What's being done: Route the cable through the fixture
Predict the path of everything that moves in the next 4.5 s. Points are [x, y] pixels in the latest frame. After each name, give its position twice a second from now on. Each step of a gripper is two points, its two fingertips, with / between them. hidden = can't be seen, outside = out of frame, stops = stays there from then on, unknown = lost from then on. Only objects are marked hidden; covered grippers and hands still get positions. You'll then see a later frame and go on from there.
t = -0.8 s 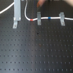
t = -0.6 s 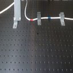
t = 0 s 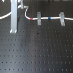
metal robot gripper: [22, 9]/[22, 7] [18, 11]/[17, 10] [14, 13]/[15, 11] [13, 14]/[13, 13] [12, 15]/[13, 13] [12, 16]/[13, 14] [12, 16]/[12, 14] [12, 17]/[12, 15] [13, 18]/[13, 16] [13, 19]/[14, 17]

